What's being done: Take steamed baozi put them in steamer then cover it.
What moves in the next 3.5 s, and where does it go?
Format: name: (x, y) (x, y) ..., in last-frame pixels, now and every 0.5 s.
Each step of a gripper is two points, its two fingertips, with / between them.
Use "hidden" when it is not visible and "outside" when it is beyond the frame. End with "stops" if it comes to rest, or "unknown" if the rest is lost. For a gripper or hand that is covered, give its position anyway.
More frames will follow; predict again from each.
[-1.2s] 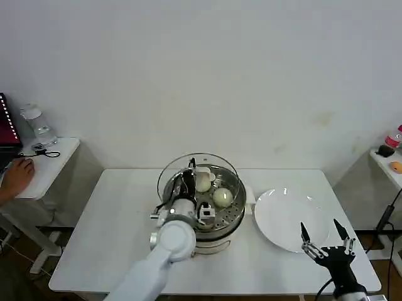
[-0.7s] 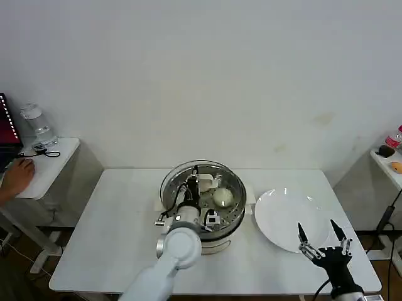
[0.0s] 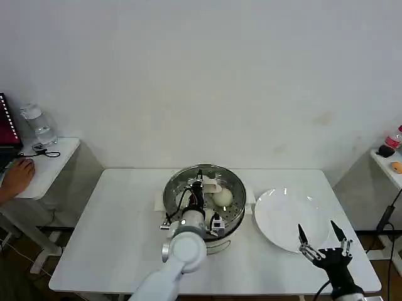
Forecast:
robot's left gripper: (205, 174)/(205, 174) (204, 165)/(206, 181) (201, 167)/(204, 184) (197, 175)/(200, 193) (185, 169)/(196, 188) (107, 186)/(137, 192) (86, 240)/(115, 238) (84, 253)/(114, 251)
robot's right gripper: (302, 221)/(329, 218) (302, 221)/(329, 218) (300, 222)/(327, 219) (298, 223)/(325, 220) (295, 225)/(322, 222) (288, 231)/(314, 227) (283, 239)/(308, 235) (278, 246)/(303, 242)

